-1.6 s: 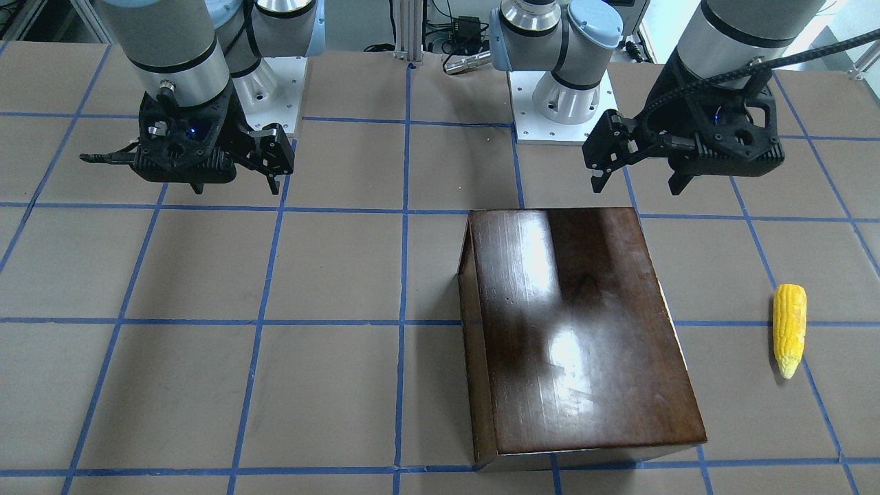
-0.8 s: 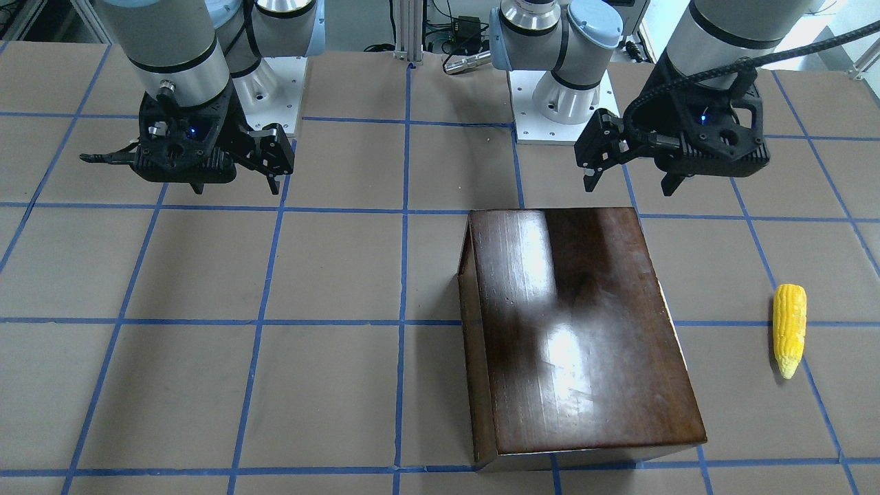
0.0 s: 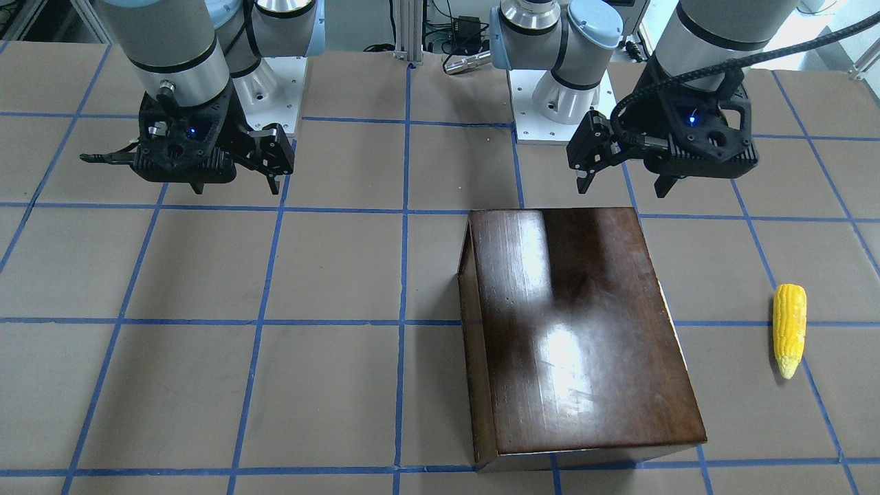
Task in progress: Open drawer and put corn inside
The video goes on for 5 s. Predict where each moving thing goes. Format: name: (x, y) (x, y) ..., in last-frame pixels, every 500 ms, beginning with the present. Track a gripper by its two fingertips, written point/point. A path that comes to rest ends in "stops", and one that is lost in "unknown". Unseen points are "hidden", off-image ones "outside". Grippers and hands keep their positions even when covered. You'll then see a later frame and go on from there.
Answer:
robot's left gripper: (653, 194)/(582, 190) (663, 198)/(591, 194) (733, 212)/(660, 208) (768, 269)/(703, 261) (757, 312)/(701, 303) (735, 330)/(685, 319) (713, 336)/(667, 325) (713, 337)/(668, 326) (712, 339)/(669, 329) (703, 338)/(662, 329) (700, 341)/(659, 332)

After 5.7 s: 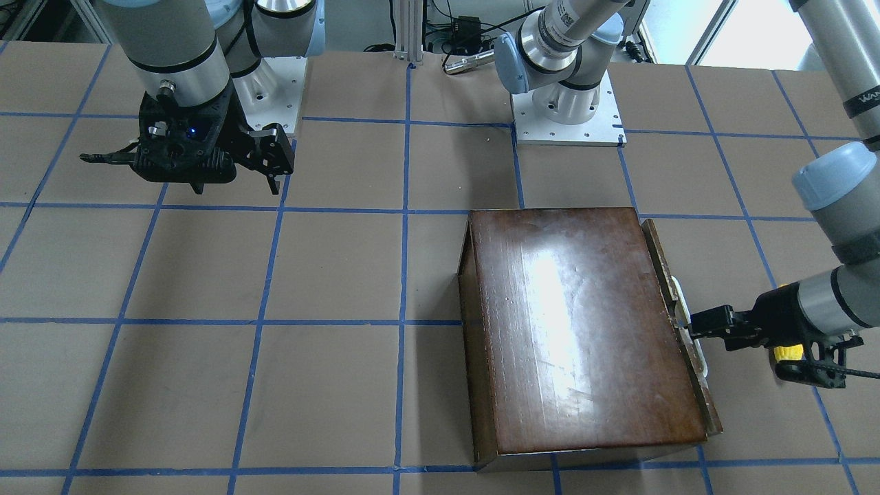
wooden drawer with pale interior: (602, 327) (629, 327) (640, 327) (649, 327) (657, 327) stops
robot's left gripper: (725, 344)/(683, 336) (747, 340)/(707, 333) (761, 336)/(721, 330) (774, 334)/(733, 328) (785, 333)/(743, 327) (828, 325)/(778, 314) (832, 328)/(784, 313) (814, 330)/(770, 313) (809, 330)/(764, 313) (799, 328)/(771, 317) (797, 326)/(783, 320)

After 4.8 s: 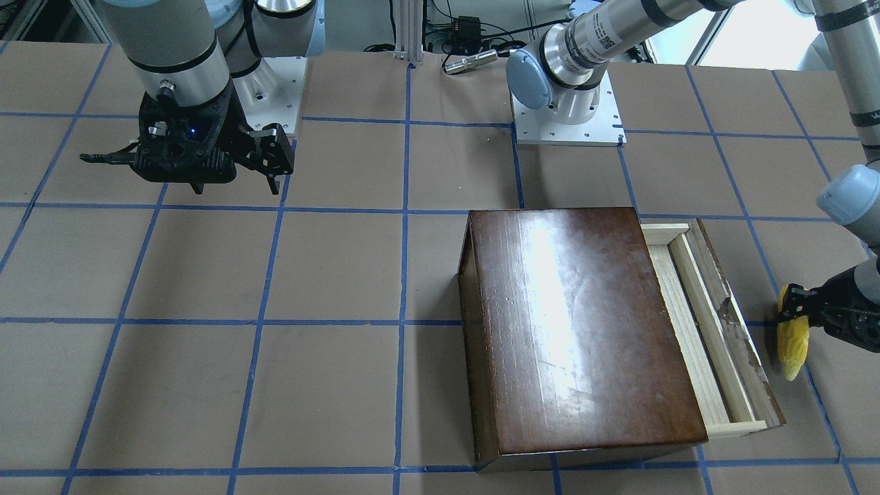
yellow corn cob: (792, 333) (814, 322) (834, 312) (821, 315) (765, 323) (713, 332) (707, 334) (700, 332) (693, 330) stops
robot's left gripper: (795, 327)/(777, 320) (809, 323)/(795, 317) (832, 303)/(816, 299) (793, 306)/(775, 305) (727, 316)/(710, 317) (708, 317)/(693, 317) (703, 319)/(686, 320) (723, 318)/(676, 320) (738, 308)/(684, 310) (739, 276)/(675, 275) (663, 217)/(592, 207)

